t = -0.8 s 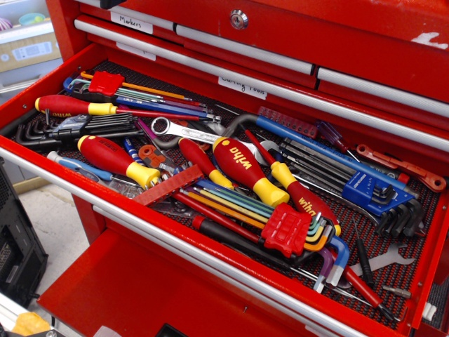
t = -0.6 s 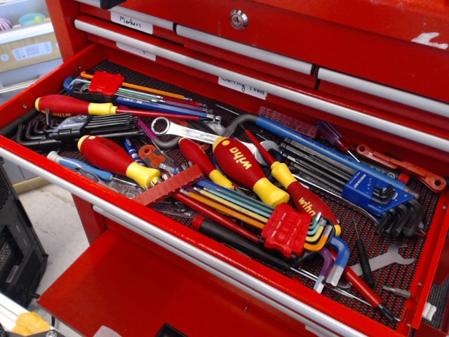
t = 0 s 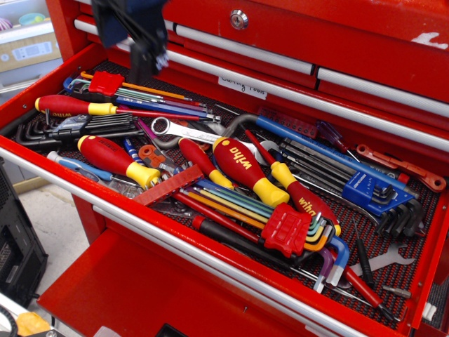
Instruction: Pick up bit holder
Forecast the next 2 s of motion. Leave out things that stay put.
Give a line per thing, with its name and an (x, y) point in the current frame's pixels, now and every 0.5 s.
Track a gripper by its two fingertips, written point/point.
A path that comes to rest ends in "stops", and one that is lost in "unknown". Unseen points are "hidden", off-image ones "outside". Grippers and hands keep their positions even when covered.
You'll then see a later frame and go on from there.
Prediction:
black robot gripper: (139, 81)/(108, 46) (165, 150)/(134, 115) (173, 171)/(149, 140) (181, 192)/(164, 164) (186, 204)/(174, 178)

